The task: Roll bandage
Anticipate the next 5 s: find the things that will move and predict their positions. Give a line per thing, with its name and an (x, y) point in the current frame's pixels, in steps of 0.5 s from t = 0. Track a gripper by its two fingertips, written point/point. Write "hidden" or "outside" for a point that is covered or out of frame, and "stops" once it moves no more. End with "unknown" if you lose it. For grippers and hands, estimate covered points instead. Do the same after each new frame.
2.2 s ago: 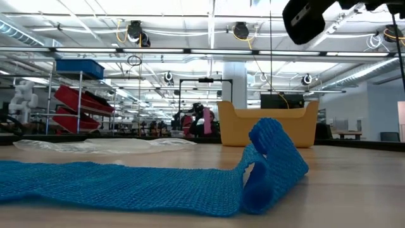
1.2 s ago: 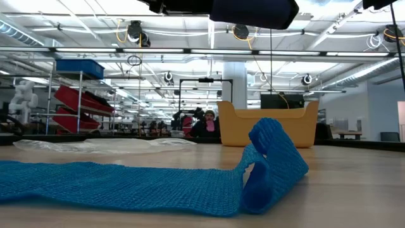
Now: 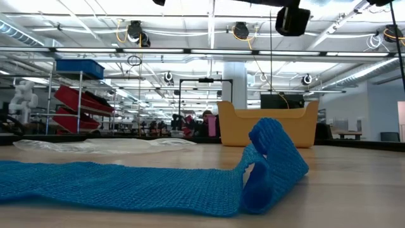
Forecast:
purple bandage roll: (266, 1) (253, 1) (246, 1) hidden hidden hidden hidden hidden hidden (228, 1) (229, 1)

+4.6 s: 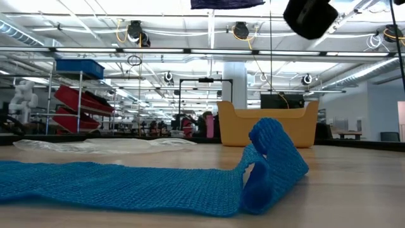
purple bandage roll: (228, 1) (229, 1) (229, 1) (229, 2) (231, 3) (233, 3) (232, 3) (228, 3) (237, 18) (255, 65) (272, 114)
robot's left gripper: outside outside outside outside outside outside outside outside outside (173, 39)/(176, 37) (150, 102)/(155, 105)
robot's right gripper: outside outside outside outside outside outside outside outside outside (278, 64)/(278, 64) (294, 110)/(294, 110)

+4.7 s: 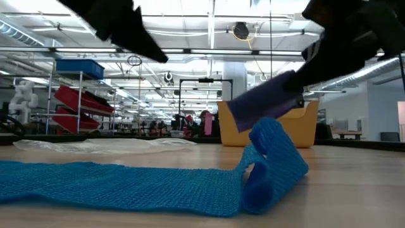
purple bandage roll: (265, 101) (277, 123) (273, 128) (276, 128) (304, 134) (327, 144) (341, 148) (345, 149) (346, 149) (350, 149) (369, 134)
robot's left gripper: (162, 61)/(165, 62) (148, 115)/(153, 118) (152, 111)/(157, 115) (152, 111)/(158, 115) (160, 108)/(166, 109) (186, 82)/(192, 76) (186, 81)/(191, 76) (186, 82)/(191, 77) (184, 84)/(189, 79) stops
robot's right gripper: (285, 89)/(285, 89) (299, 111)/(299, 111) (297, 120)/(296, 121) (301, 111)/(298, 116) (340, 136)/(320, 130) outside/(384, 159) outside (376, 87)/(350, 92) (328, 100)/(328, 100) (357, 141)/(357, 141) outside

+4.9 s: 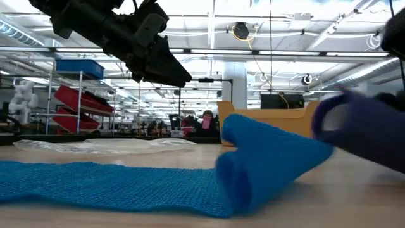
purple bandage roll: (368, 130) (373, 150) (379, 158) (385, 160) (392, 161) (387, 162) (376, 160) (351, 151) (344, 149) (357, 151) (369, 152)
robot's right gripper: outside outside outside (358, 146)/(358, 146) (332, 82)/(332, 82) outside outside (366, 159)/(366, 159) (355, 135)/(355, 135) outside outside

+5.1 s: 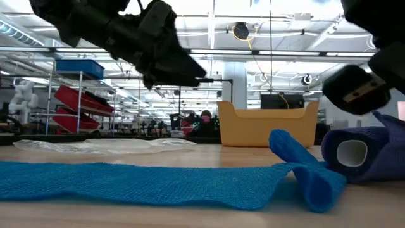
purple bandage roll: (370, 153) (370, 153) (352, 151) (301, 146) (259, 144) (243, 146) (240, 146) (232, 145) (223, 145) stops
blue mesh bandage: (175, 181) (175, 181) (166, 180) (171, 178) (175, 177) stops
robot's left gripper: (200, 84)/(206, 76) (246, 99)/(254, 90) (240, 109)/(248, 102) (237, 113)/(245, 107) (233, 119)/(241, 114) (238, 114)/(245, 108) (232, 122)/(239, 117) (230, 124)/(237, 120) (225, 125)/(232, 122) (217, 132)/(223, 130) (210, 115)/(216, 111)
robot's right gripper: outside outside (390, 193)/(390, 193) (269, 126)/(269, 126) (292, 120)/(292, 120) (267, 112)/(267, 112) (243, 133)/(243, 133) (221, 141)/(221, 141) (217, 152)/(217, 152) (217, 136)/(217, 136) (221, 84)/(221, 84)

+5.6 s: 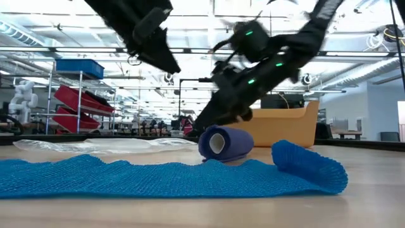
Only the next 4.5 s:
clear plastic bag: (143, 144) (145, 143) (146, 142) (155, 130) (167, 114) (174, 105) (175, 103) (174, 102) (175, 104) (170, 88)
robot's left gripper: (172, 73)/(177, 72) (148, 79)/(152, 77) (140, 85)/(144, 83) (141, 83)/(146, 81) (159, 70)/(163, 63) (168, 67)/(170, 58) (170, 75)/(168, 70) (172, 77)/(171, 73) (169, 78)/(169, 78) (164, 55)/(164, 55)
robot's right gripper: (195, 124)/(203, 128) (171, 131)/(178, 133) (177, 145)/(180, 145) (186, 115)/(186, 115) (190, 80)/(190, 80) (195, 65)/(195, 65) (194, 64)/(194, 64) (193, 61)/(193, 61) (190, 61)/(190, 61) (182, 75)/(182, 75)

